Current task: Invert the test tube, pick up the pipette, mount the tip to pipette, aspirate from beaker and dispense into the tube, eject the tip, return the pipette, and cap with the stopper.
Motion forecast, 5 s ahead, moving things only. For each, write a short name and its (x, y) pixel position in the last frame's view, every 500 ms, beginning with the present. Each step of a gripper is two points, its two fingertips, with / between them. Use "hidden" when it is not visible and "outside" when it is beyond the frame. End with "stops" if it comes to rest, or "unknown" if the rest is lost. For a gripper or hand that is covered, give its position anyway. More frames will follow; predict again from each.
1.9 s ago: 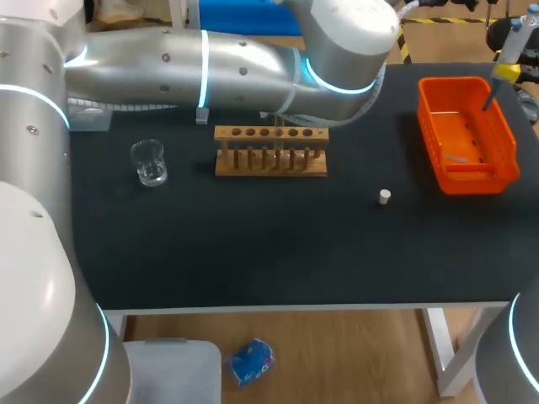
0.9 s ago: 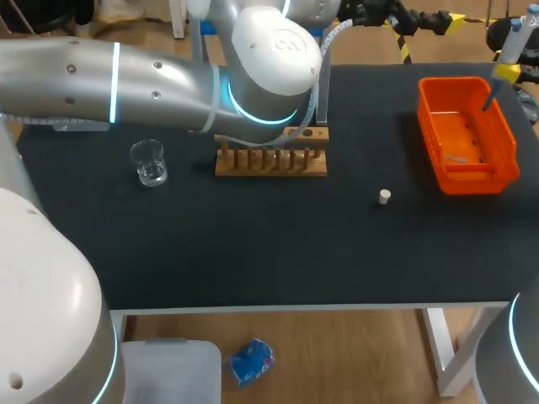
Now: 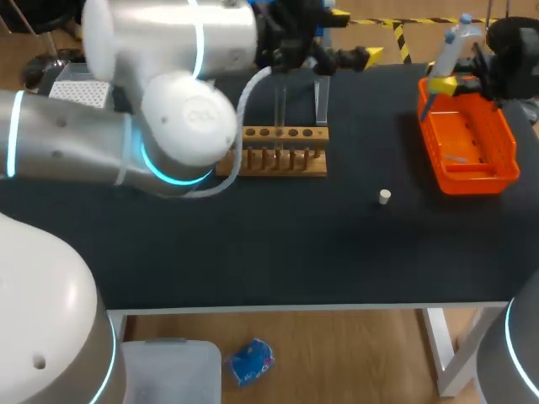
grey and blue pipette: (446, 62) (409, 78) (400, 86) (376, 97) (349, 104) (339, 105) (324, 108) (309, 111) (299, 113) (291, 115) (287, 115)
robot's left gripper: (349, 20)/(377, 50) (304, 39)/(334, 70) (299, 39)/(328, 70) (276, 50)/(304, 80) (261, 61)/(286, 94) (261, 64)/(284, 98) (261, 68)/(283, 103) (271, 84)/(290, 120) (279, 87)/(298, 122) (282, 88)/(301, 124) (285, 92)/(300, 120)
robot's right gripper: (426, 82)/(422, 72) (392, 99)/(388, 89) (392, 99)/(388, 89) (361, 116)/(357, 106) (329, 126)/(324, 116) (329, 126)/(324, 116) (317, 135)/(313, 124) (295, 134)/(291, 124) (281, 135)/(277, 125) (274, 137)/(270, 127) (272, 136)/(268, 126)

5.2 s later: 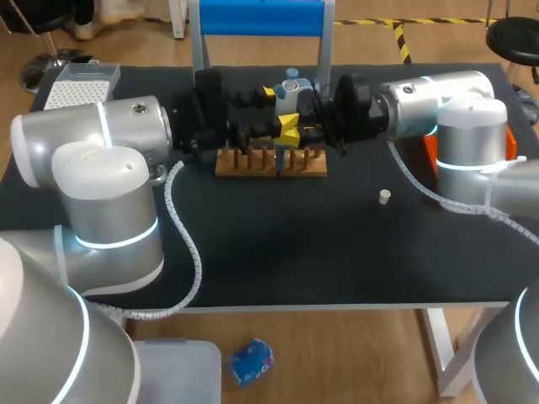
grey and blue pipette: (286, 114) (287, 114) (288, 114) (275, 102) (237, 54) (239, 53) (234, 47) (222, 35) (212, 25) hidden hidden
robot's left gripper: (287, 96)/(298, 115) (290, 99)/(299, 114) (293, 101)/(298, 111) (280, 88)/(286, 98) (240, 36)/(249, 43) (249, 35)/(258, 42) (230, 32)/(240, 36) (218, 18)/(228, 20) (208, 6)/(219, 8) (212, 4)/(223, 6) (218, 3)/(229, 4)
robot's right gripper: (271, 136)/(267, 126) (272, 136)/(267, 126) (272, 137)/(268, 127) (289, 149)/(276, 118) (348, 123)/(340, 86) (354, 123)/(346, 87) (350, 105)/(351, 75) (334, 77)/(343, 52) (309, 52)/(323, 34) (295, 47)/(310, 29) (285, 40)/(304, 25)

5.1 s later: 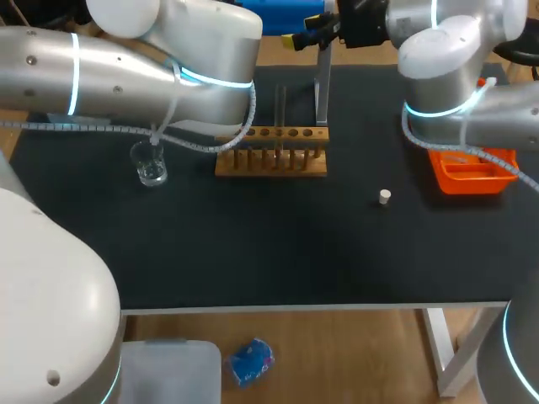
robot's left gripper: (217, 5)/(228, 6) (214, 13)/(225, 14) (208, 12)/(220, 12) (207, 9)/(218, 10) (207, 11)/(218, 12) (206, 15)/(217, 16) (209, 19)/(219, 20) (210, 22)/(220, 24) (201, 20)/(227, 22) (195, 16)/(233, 19) (197, 16)/(237, 22)
robot's right gripper: (281, 40)/(301, 25) (273, 36)/(297, 23) stops

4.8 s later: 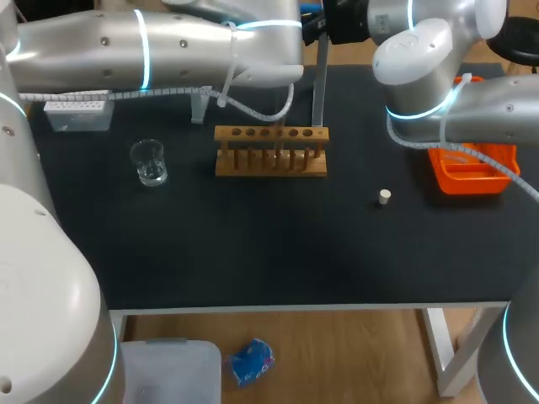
robot's left gripper: (197, 17)/(236, 20) (199, 14)/(237, 27) (207, 22)/(237, 46) (209, 20)/(237, 44) (227, 42)/(246, 73) (244, 55)/(261, 86) (248, 57)/(265, 88) (249, 60)/(265, 92) (246, 68)/(261, 99) (241, 79)/(254, 110) (241, 79)/(253, 110)
robot's right gripper: (271, 35)/(295, 22) (268, 42)/(289, 25) (292, 57)/(302, 34) (302, 55)/(310, 31) (327, 74)/(332, 48) (366, 112)/(370, 84) (382, 130)/(385, 99) stops

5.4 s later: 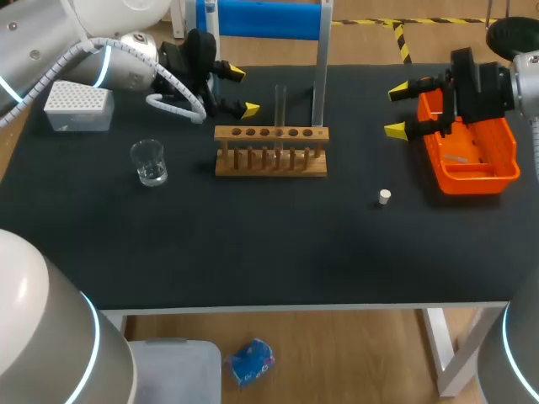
robot's left gripper: (245, 79)/(257, 108) (253, 78)/(265, 106) stops
robot's right gripper: (383, 130)/(386, 99) (383, 130)/(386, 99) (389, 139)/(393, 109) (401, 151)/(406, 121) (402, 156)/(408, 127) (408, 188)/(418, 159) (409, 195)/(420, 166) (404, 205)/(415, 184) (393, 206)/(401, 192) (384, 202)/(391, 190) (377, 200)/(384, 189)

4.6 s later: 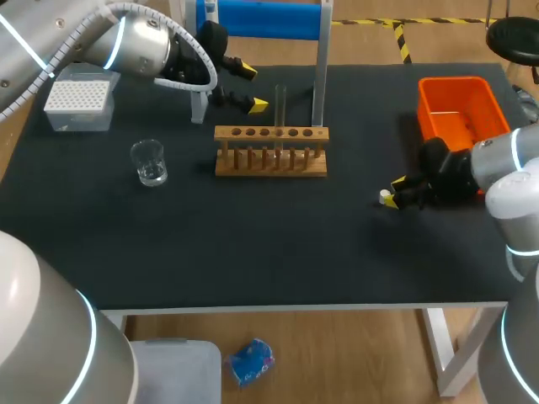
small white stopper: (384, 197) (384, 197) (384, 197) (384, 197) (384, 197) (383, 192) (367, 161) (349, 124) (334, 95) (325, 89) (298, 81)
robot's right gripper: (383, 201)/(390, 190) (377, 200)/(384, 189) (377, 200)/(383, 191) (378, 200)/(383, 192) (378, 197)/(381, 192) (378, 194)/(381, 189) (373, 160)/(375, 155) (355, 109)/(355, 103) (328, 94)/(329, 89) (324, 92)/(324, 86) (293, 81)/(293, 75)

